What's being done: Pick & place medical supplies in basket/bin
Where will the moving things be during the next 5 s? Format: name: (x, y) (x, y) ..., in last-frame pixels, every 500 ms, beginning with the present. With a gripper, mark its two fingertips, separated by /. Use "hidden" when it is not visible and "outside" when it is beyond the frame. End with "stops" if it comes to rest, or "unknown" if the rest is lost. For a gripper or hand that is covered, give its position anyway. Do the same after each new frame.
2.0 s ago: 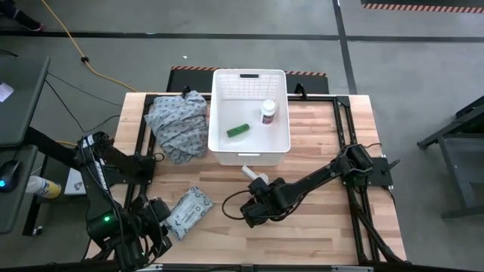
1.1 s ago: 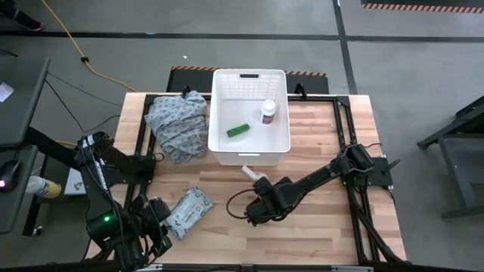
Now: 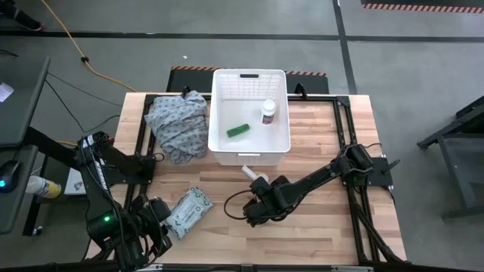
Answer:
robot's right gripper: (254, 199)/(267, 188) (252, 199)/(265, 186) (256, 199)/(269, 186) (256, 193)/(269, 180) (257, 193)/(270, 181) (259, 193)/(273, 182) (254, 191)/(268, 180) (254, 188)/(267, 178) (256, 187)/(266, 179) stops

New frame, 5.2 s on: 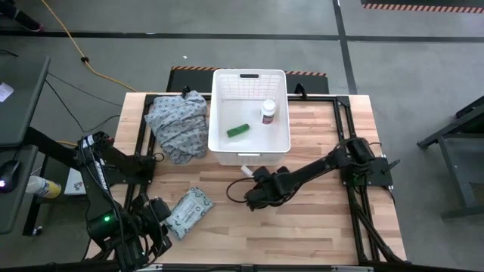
orange pill bottle with white cap: hidden (256, 194) (245, 184) (255, 131) (255, 91) (247, 86) (239, 97) (239, 106) (240, 114) (240, 122) (239, 125)
robot's left gripper: (166, 217)/(172, 227) (166, 215)/(172, 225) (168, 213)/(174, 224) (168, 213)/(174, 224) (173, 210)/(179, 219) (184, 198)/(192, 205) (186, 197)/(194, 205) (188, 194)/(197, 201) stops
robot's right gripper: (260, 185)/(266, 180) (257, 192)/(263, 186) (240, 193)/(245, 186) (252, 137)/(258, 130) (253, 95)/(258, 89) (245, 90)/(250, 84) (237, 101)/(241, 95) (238, 112)/(242, 106) (238, 118)/(241, 112) (239, 128)/(242, 121) (237, 129)/(240, 121)

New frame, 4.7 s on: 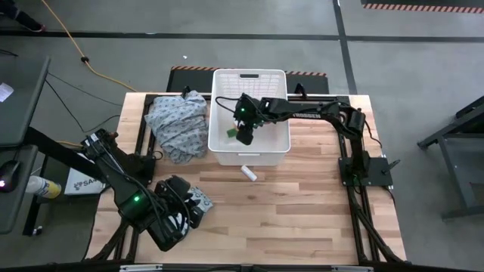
orange pill bottle with white cap: (240, 124) (239, 126) (247, 141) (248, 145) stops
robot's left gripper: (192, 195)/(201, 201) (192, 195)/(201, 201) (192, 195)/(200, 202) (191, 196)/(199, 204) (190, 197)/(197, 205) (189, 196)/(196, 204) (183, 195)/(191, 204) stops
robot's right gripper: (239, 128)/(242, 121) (236, 129)/(240, 120) (235, 127)/(240, 117) (228, 105)/(233, 93) (254, 142)/(254, 127) (265, 194)/(264, 179) (251, 196)/(255, 186) (251, 198)/(256, 188) (251, 203)/(256, 191) (251, 201)/(258, 190) (248, 192)/(256, 182)

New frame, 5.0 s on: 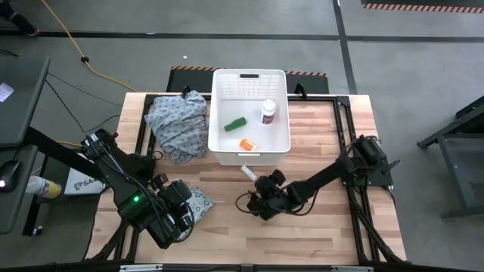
small white tube: (248, 173) (248, 173) (244, 175) (240, 178) (241, 178) (239, 178) (238, 178) (237, 182) (236, 188) (234, 193) (243, 178)
robot's right gripper: (248, 192)/(256, 182) (246, 185)/(255, 177) (243, 189)/(252, 181) (243, 189)/(251, 181) (239, 191)/(247, 183) (238, 186)/(244, 179) (238, 183)/(243, 178) (238, 185)/(241, 182) (239, 190)/(241, 188) (237, 199)/(239, 197) (240, 204)/(242, 201)

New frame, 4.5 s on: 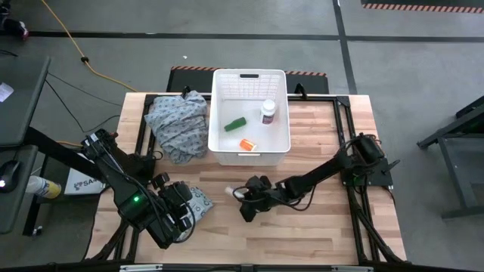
small white tube: (234, 193) (243, 178) (252, 162) (261, 144) (266, 117) (272, 91) (265, 100) (257, 109) (250, 119) (246, 129) (246, 136)
robot's left gripper: (184, 194)/(189, 204) (184, 194)/(189, 204) (187, 194)/(192, 205) (190, 195)/(196, 204) (195, 196)/(202, 205) (196, 196)/(203, 205) (198, 194)/(205, 203) stops
robot's right gripper: (237, 199)/(239, 197) (240, 204)/(242, 201) (253, 192)/(253, 189) (265, 152)/(265, 148) (267, 122)/(268, 118) (274, 99)/(275, 96) (270, 97)/(272, 93) (261, 112)/(262, 108) (256, 122)/(257, 119) (252, 132)/(253, 129) (252, 137)/(252, 134)

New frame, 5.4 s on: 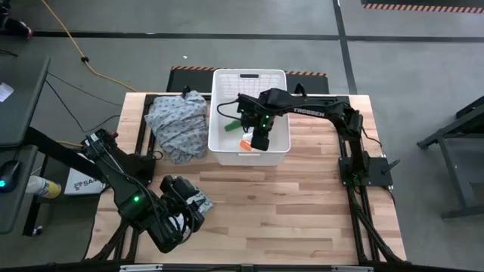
small white tube: (250, 137) (258, 142) (257, 143) (258, 144) (260, 145) (260, 146) (261, 146) (262, 147) (262, 147) hidden hidden
robot's left gripper: (199, 191)/(206, 200) (199, 190)/(206, 198) (199, 190)/(206, 198) (198, 189)/(206, 198) (198, 189)/(206, 198) (198, 189)/(206, 198) (198, 190)/(205, 199) (197, 193)/(204, 202) (190, 202)/(197, 211) (178, 205)/(186, 212) (173, 206)/(182, 211)
robot's right gripper: (256, 138)/(257, 134) (263, 143)/(263, 140) (261, 143)/(261, 140) (259, 143)/(260, 138) (259, 142)/(261, 134) (258, 141)/(260, 133) (242, 122)/(245, 114) (236, 119)/(238, 109) (234, 140)/(234, 130) (235, 165)/(233, 155) (236, 170)/(234, 159)

